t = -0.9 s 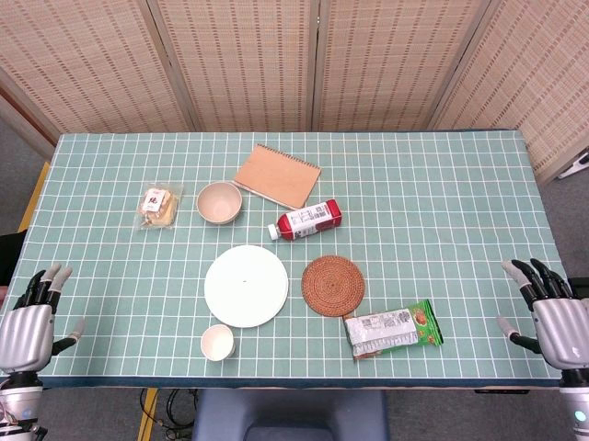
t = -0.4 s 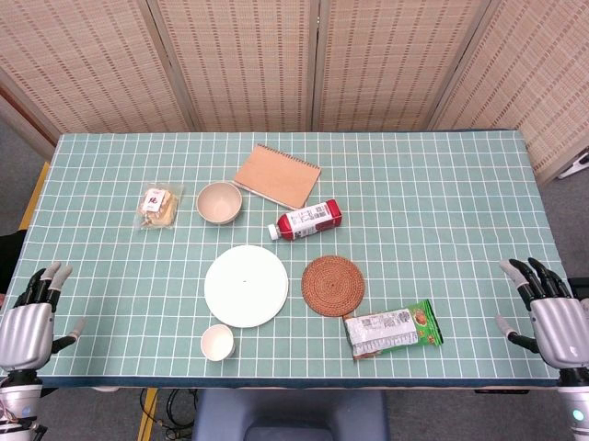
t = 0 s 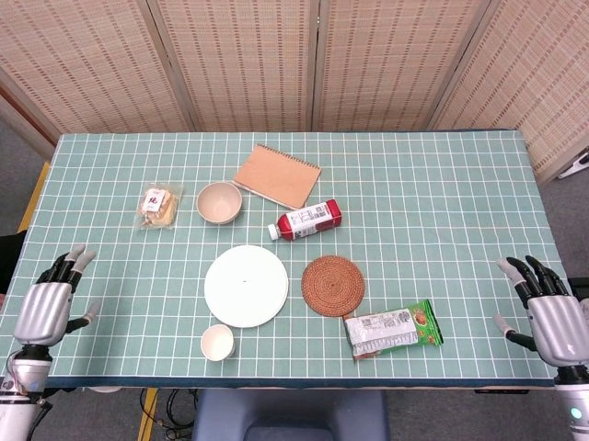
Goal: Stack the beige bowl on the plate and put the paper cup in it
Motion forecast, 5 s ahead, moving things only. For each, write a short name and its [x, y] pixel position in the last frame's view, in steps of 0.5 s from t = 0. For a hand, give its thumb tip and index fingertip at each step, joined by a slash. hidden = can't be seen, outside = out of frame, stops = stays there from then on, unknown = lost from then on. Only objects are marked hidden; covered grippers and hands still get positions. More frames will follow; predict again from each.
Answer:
beige bowl: [219, 202] [219, 202] [219, 202] [219, 202] [219, 202] [220, 202] [225, 205] [225, 211] [237, 245] [249, 277] [247, 283]
left robot hand: [99, 302]/[95, 253] [137, 260]/[147, 220] [179, 241]/[191, 209] [202, 234]/[212, 209] [209, 229]/[216, 211] [212, 227]/[217, 216] [213, 230]/[217, 219] [209, 235]/[214, 225] [216, 266]/[224, 255] [229, 293]/[237, 283] [221, 297]/[240, 279]

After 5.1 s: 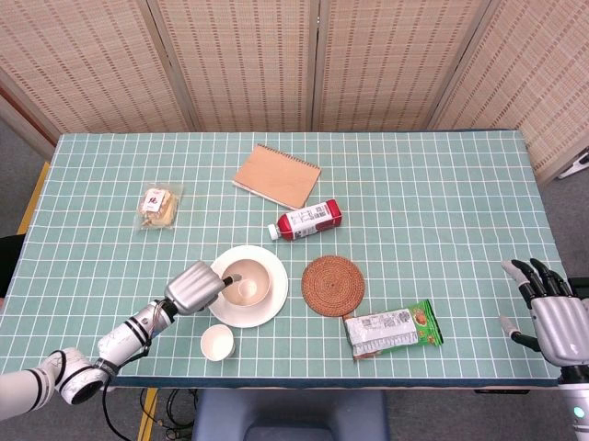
white paper cup: [217, 343] [217, 343] [217, 343] [217, 343] [217, 343] [215, 345] [202, 320] [219, 295] [237, 281] [244, 279] [244, 279]
left robot hand: [218, 297]/[240, 277] [179, 290]/[207, 255] [189, 322]/[223, 282] [203, 355]/[248, 322] [204, 364]/[250, 333] [205, 365]/[237, 343] [194, 338]/[222, 316] [215, 313]/[238, 289] [232, 300]/[255, 274] [237, 299]/[265, 270] [221, 288]/[249, 245]

